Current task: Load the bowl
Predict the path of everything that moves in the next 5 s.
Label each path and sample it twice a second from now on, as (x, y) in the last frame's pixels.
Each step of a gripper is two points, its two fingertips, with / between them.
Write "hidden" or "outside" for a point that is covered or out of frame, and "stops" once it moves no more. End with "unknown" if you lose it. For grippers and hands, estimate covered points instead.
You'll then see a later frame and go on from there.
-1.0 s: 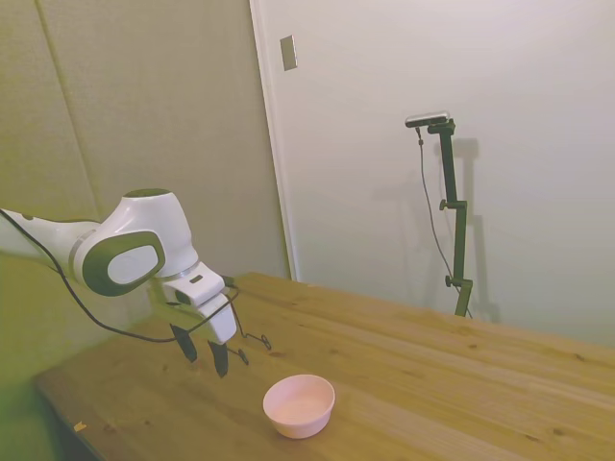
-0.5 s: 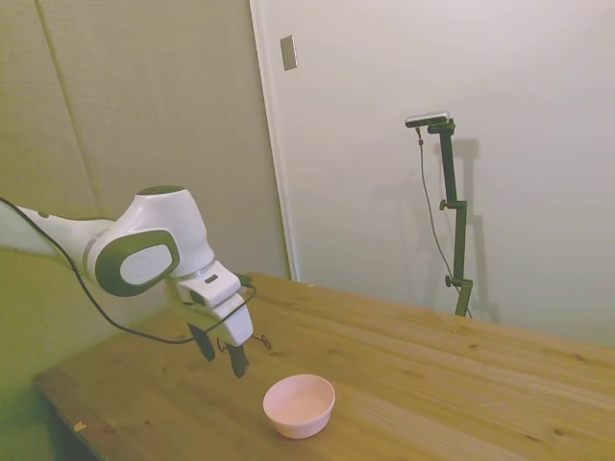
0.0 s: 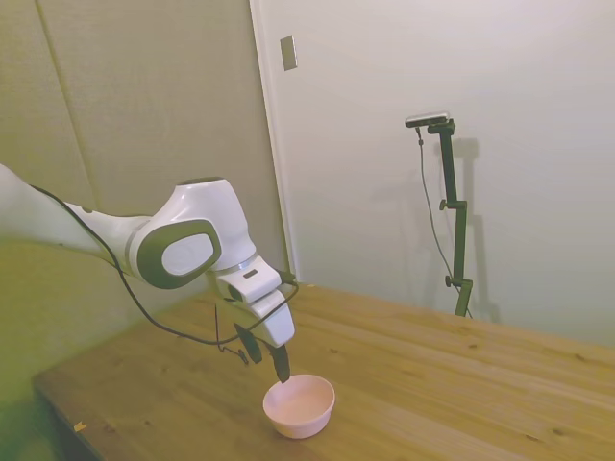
pink bowl: (299, 406) (299, 406) (299, 406) (299, 406) (295, 378) (291, 342) (287, 311) (270, 295) (253, 290) (245, 302) (237, 314)
robot gripper: (258, 363)/(283, 383) (268, 376)/(292, 398) (280, 388)/(302, 409) (284, 392)/(295, 402) (277, 364)/(285, 372) (268, 329)/(275, 335) (261, 298)/(266, 303) (247, 279)/(250, 285) (233, 273)/(236, 278) (227, 283)/(229, 288) (220, 294)/(223, 298)

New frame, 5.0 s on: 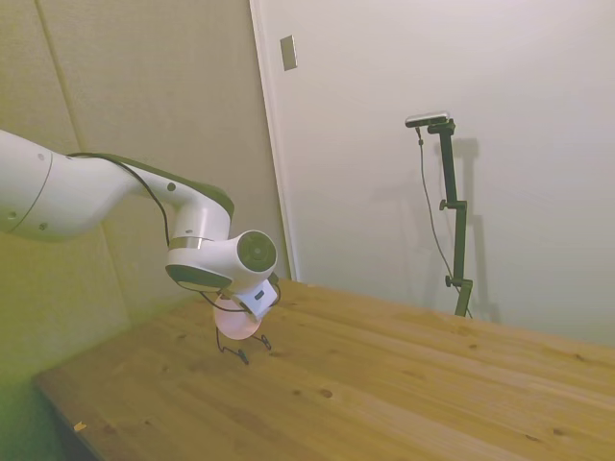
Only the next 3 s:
robot gripper: (220, 294)/(223, 298) (220, 297)/(223, 301) (223, 300)/(226, 303) (224, 303)/(227, 307) (220, 302)/(231, 313) (215, 291)/(234, 309) (213, 281)/(234, 300)

